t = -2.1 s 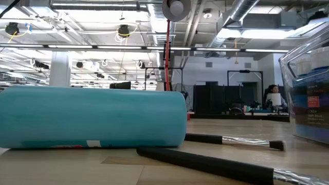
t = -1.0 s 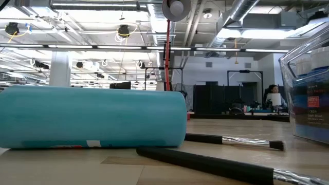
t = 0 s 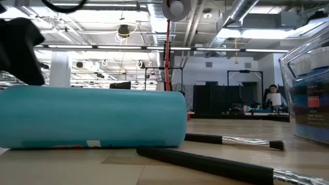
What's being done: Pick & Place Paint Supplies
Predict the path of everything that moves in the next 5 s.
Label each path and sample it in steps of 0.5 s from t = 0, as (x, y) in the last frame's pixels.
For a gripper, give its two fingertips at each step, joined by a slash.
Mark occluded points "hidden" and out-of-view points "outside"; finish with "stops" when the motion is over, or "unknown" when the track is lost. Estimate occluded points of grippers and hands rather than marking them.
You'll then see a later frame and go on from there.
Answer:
small black paintbrush: (227, 140) (227, 140) (227, 140) (227, 140) (227, 140) (227, 140) (227, 140) (227, 140) (226, 140) (221, 137) (233, 112)
robot's left gripper: (47, 86)/(19, 72) (27, 46)/outside (7, 58)/outside outside outside outside outside (66, 86)/(52, 68) (94, 88)/(88, 82) (96, 88)/(90, 82) (99, 85)/(95, 77)
robot's right gripper: outside outside outside (160, 55)/(157, 73) (230, 85)/(218, 91) (249, 85)/(232, 96) (265, 121)/(245, 122) (266, 143)/(247, 138) (264, 145)/(249, 140) (258, 143)/(258, 143) (261, 115)/(261, 115)

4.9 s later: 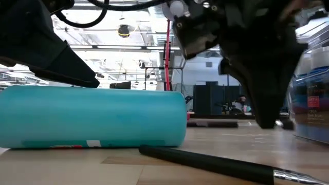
small black paintbrush: (235, 124) (225, 65) (199, 23) hidden hidden hidden hidden hidden hidden hidden hidden
robot's left gripper: (99, 85)/(95, 77) (95, 90)/(86, 80) (89, 91)/(76, 80) (86, 91)/(72, 79) (92, 91)/(81, 79) (92, 91)/(81, 79) (92, 91)/(81, 79) (91, 91)/(80, 79) (90, 91)/(79, 80) (97, 84)/(88, 67) (129, 80)/(134, 62)
robot's right gripper: (267, 125)/(266, 125) (255, 61)/(255, 61) (228, 13)/(228, 13) outside outside outside outside outside outside outside outside

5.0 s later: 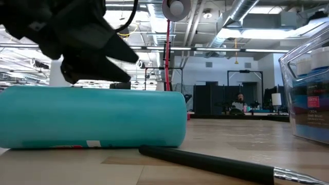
teal paint bottle: (85, 118) (85, 118) (85, 118) (86, 117) (102, 117) (106, 117) (105, 116) (103, 104) (104, 64) (144, 1) hidden
robot's left gripper: (129, 80)/(134, 62) (110, 73)/(95, 31) (99, 58)/(71, 33) (58, 96)/(15, 78) (73, 119)/(47, 116) (94, 119)/(78, 120) (70, 69)/(34, 47) outside outside (40, 108)/(29, 102) (75, 5)/outside
robot's right gripper: outside outside (154, 1)/(158, 25) (125, 19)/(135, 41) (134, 88)/(138, 90) (141, 125)/(142, 116) (139, 130)/(149, 125) (129, 120)/(138, 120) (109, 64)/(122, 75) outside outside

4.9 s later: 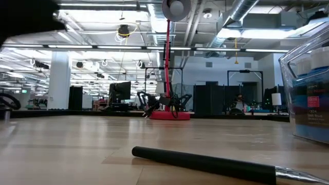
robot's left gripper: (63, 34)/(57, 19) outside outside outside outside outside outside outside outside outside outside

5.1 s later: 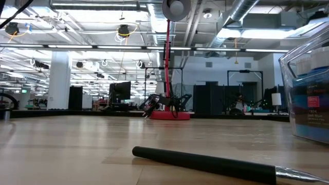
clear plastic bin of paints: (314, 87) (314, 87) (314, 87) (314, 87) (314, 87) (314, 87) (314, 87) (314, 87) (314, 87) (310, 88) (307, 88)

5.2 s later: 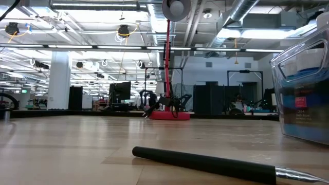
large black paintbrush: (240, 170) (240, 170) (240, 170) (240, 170) (240, 170) (240, 167) (240, 161) (239, 155) (238, 153) (235, 149) (231, 142)
clear plastic bin of paints: (306, 88) (307, 88) (307, 88) (307, 88) (307, 88) (308, 88) (310, 88) (312, 88) (313, 88) (315, 89) (320, 90)
robot's left gripper: outside outside outside outside (189, 73)/(180, 60) (179, 141)/(167, 147) (175, 153)/(175, 153) (177, 152)/(177, 152) (178, 153)/(178, 153) (180, 153)/(180, 153) (173, 151)/(173, 151)
robot's right gripper: outside outside outside outside outside outside outside/(281, 53) outside/(275, 53) outside/(270, 73) outside/(273, 114) outside/(283, 146)

